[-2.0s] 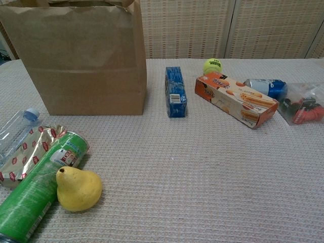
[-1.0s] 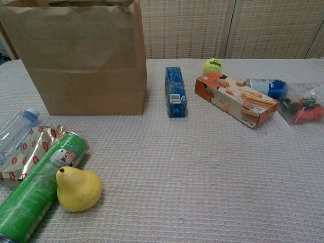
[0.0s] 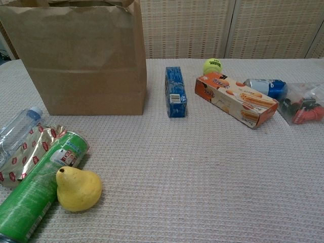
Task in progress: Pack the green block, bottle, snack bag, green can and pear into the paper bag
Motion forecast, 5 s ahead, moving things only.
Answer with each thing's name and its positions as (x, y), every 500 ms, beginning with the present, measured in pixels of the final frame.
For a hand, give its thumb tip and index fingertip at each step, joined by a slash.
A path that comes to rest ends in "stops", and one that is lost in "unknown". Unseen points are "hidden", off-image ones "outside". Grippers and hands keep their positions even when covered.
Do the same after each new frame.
green block: hidden hidden hidden hidden (93, 2) (105, 6) hidden hidden hidden hidden hidden
left robot hand: outside outside outside outside (77, 5)/(105, 0) outside outside outside (2, 135)/(54, 119) (0, 142)/(49, 123) (0, 150)/(43, 130)

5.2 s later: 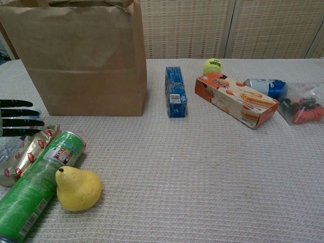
clear plastic bottle: (14, 135) (16, 134) (10, 127) hidden hidden hidden (78, 3) hidden hidden hidden hidden
brown paper bag: (82, 56) (82, 56) (82, 56) (82, 56) (82, 56) (82, 56) (83, 54) (85, 48) (82, 56) stops
left robot hand: (0, 153)/(40, 132) (4, 152)/(36, 138) (0, 139)/(22, 131) outside outside outside (58, 9)/(91, 0) (79, 4)/(107, 0) outside outside (0, 143)/(20, 111)

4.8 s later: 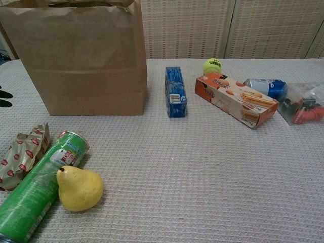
gold and red snack bag: (23, 157) (23, 157) (27, 156) (26, 159) (19, 143) (6, 96) hidden hidden hidden hidden hidden
yellow pear: (80, 188) (80, 188) (80, 188) (82, 189) (88, 189) stops
left robot hand: (0, 133)/(12, 105) (0, 158)/(33, 120) (22, 161)/(55, 125) (32, 145)/(56, 133) (7, 123)/(13, 102) outside outside outside outside outside outside

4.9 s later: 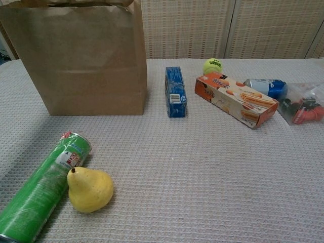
tall green can: (43, 191) (43, 191) (43, 191) (43, 191) (43, 191) (43, 191) (47, 190) (51, 188) (50, 187) (29, 132) (8, 68)
yellow pear: (90, 189) (90, 189) (90, 189) (90, 189) (90, 189) (90, 189) (93, 186) (100, 178) (106, 173) stops
left robot hand: outside outside (0, 185)/(6, 162) (0, 204)/(25, 183) (0, 204)/(36, 182) (0, 210)/(48, 190) (11, 213)/(66, 201) (23, 212)/(82, 207) (27, 210)/(76, 209) (12, 149)/(50, 146) (0, 75)/(28, 72)

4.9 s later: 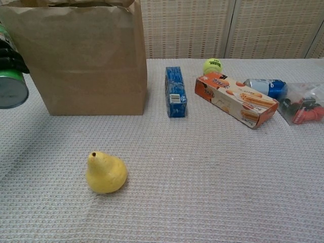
tall green can: (8, 68) hidden hidden (96, 3) (94, 3) (98, 3) (98, 3) (101, 3) hidden hidden hidden
left robot hand: (0, 75)/(28, 72) outside outside (85, 4)/(114, 5) (85, 2)/(111, 4) (87, 2)/(115, 4) (86, 2)/(113, 4) (81, 0)/(112, 2) outside outside outside

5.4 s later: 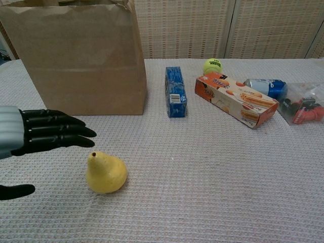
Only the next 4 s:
yellow pear: (106, 173) (106, 173) (105, 173) (99, 168) (51, 97) hidden hidden (90, 2) hidden
left robot hand: (34, 189)/(94, 144) (79, 198)/(136, 165) (87, 193)/(136, 167) (91, 184)/(125, 168) (51, 110)/(75, 97) outside outside (95, 10)/(117, 0) (59, 6)/(83, 0)

